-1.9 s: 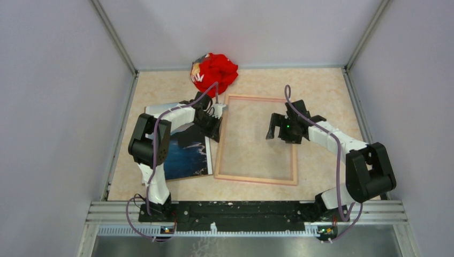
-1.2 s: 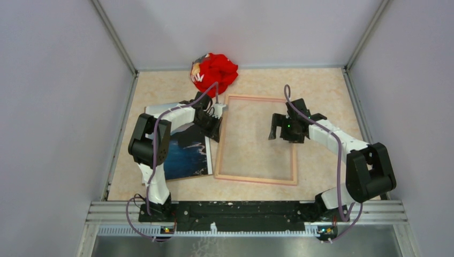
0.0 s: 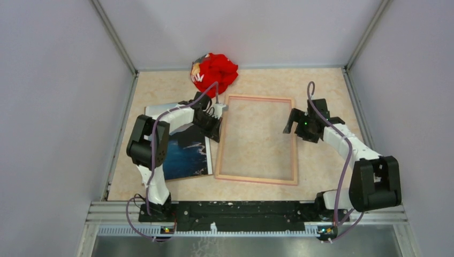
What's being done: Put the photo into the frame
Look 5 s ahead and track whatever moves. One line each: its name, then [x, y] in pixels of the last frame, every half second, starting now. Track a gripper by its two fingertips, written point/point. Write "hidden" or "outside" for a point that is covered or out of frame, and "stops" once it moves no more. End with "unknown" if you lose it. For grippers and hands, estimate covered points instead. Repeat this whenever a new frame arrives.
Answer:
robot's left gripper: [219, 141]/[219, 141] [220, 143]/[220, 143] [222, 141]/[222, 141] [181, 121]/[192, 125] [137, 133]/[150, 135] [128, 134]/[140, 135] [133, 137]/[144, 139] [137, 137]/[147, 138] [145, 135]/[155, 136] [145, 134]/[159, 136] [132, 127]/[144, 129]
robot's right gripper: [285, 132]/[303, 138] [282, 128]/[296, 139] [285, 121]/[299, 132] [252, 128]/[271, 131] [204, 138]/[222, 138] [196, 139]/[213, 140] [195, 138]/[212, 139] [194, 137]/[210, 139] [194, 137]/[210, 139] [196, 141]/[213, 142] [198, 140]/[214, 142]

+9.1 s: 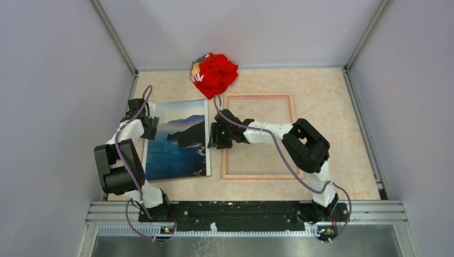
robot's left gripper: [134, 135]/[150, 138] [137, 138]/[152, 141] [128, 126]/[144, 129] [128, 129]/[143, 132] [130, 131]/[144, 134] [130, 131]/[145, 134] [131, 131]/[146, 134] [133, 132]/[147, 134] [137, 131]/[150, 134] stops
robot's right gripper: [209, 147]/[216, 148] [212, 148]/[217, 148] [204, 145]/[215, 146] [202, 145]/[214, 145] [202, 145]/[213, 145] [200, 145]/[211, 146] stops

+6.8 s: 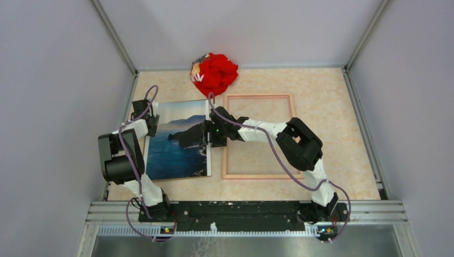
coastal landscape photo: [177, 139] [177, 139] [177, 139] [177, 139] [177, 140] [176, 140] [176, 141] [176, 140] [188, 128] [239, 87] [257, 117]
robot's left gripper: [139, 131]/[150, 134] [139, 131]/[150, 134] [139, 131]/[150, 134] [140, 131]/[150, 134] [140, 131]/[150, 134] [140, 131]/[150, 134] [140, 131]/[150, 134] [140, 131]/[151, 134] [140, 131]/[159, 134] stops
robot's right gripper: [200, 145]/[211, 146] [199, 146]/[210, 147] [199, 146]/[210, 147] [199, 146]/[210, 147] [196, 146]/[206, 146] [201, 150]/[208, 152] [198, 147]/[203, 150] [197, 145]/[199, 146] [206, 140]/[206, 140] [257, 97]/[258, 97] [245, 125]/[245, 125]

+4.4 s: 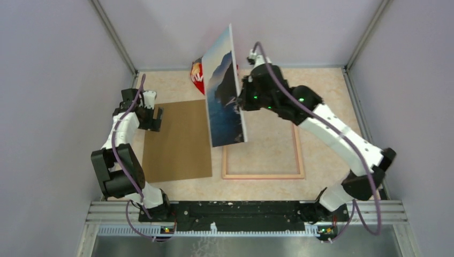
coastal landscape photo: [224, 90] [256, 107] [255, 133] [255, 139] [259, 137] stops
robot's left gripper: [139, 126]/[158, 129] [141, 129]/[160, 132] [141, 130]/[160, 133] [142, 130]/[160, 134] [141, 130]/[160, 134] [141, 130]/[160, 133] [141, 130]/[160, 134] [141, 130]/[160, 134] [142, 130]/[160, 134] [138, 131]/[156, 135] [118, 138]/[134, 140]
robot's right gripper: [238, 101]/[238, 101] [257, 112]/[257, 112] [236, 142]/[236, 142] [229, 141]/[229, 141] [237, 137]/[237, 137] [238, 136]/[239, 136] [240, 140]/[240, 140] [239, 140]/[241, 140] [229, 138]/[248, 137] [215, 136]/[235, 136] [200, 139]/[219, 139]

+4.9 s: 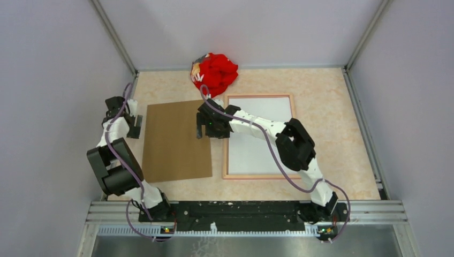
brown backing board: [177, 140] [177, 140] [177, 140] [172, 140] [171, 139] [171, 137] [171, 135] [178, 133] [197, 88] [204, 88] [205, 94]
robot's left gripper: [116, 134]/[134, 137] [125, 143]/[138, 145] [132, 142]/[139, 143] [139, 142]/[139, 142] [140, 141]/[140, 141] [145, 140]/[145, 140] [149, 140]/[149, 140] [151, 131]/[166, 137] [159, 102]/[172, 123] [164, 115]/[173, 136] [169, 116]/[173, 129]
robot's right gripper: [200, 137]/[219, 137] [199, 138]/[217, 139] [193, 137]/[210, 140] [189, 134]/[203, 141] [188, 132]/[201, 140] [174, 118]/[182, 126] [177, 126]/[184, 131] [193, 132]/[193, 132] [211, 85]/[211, 86] [217, 87]/[217, 87] [218, 94]/[218, 94]

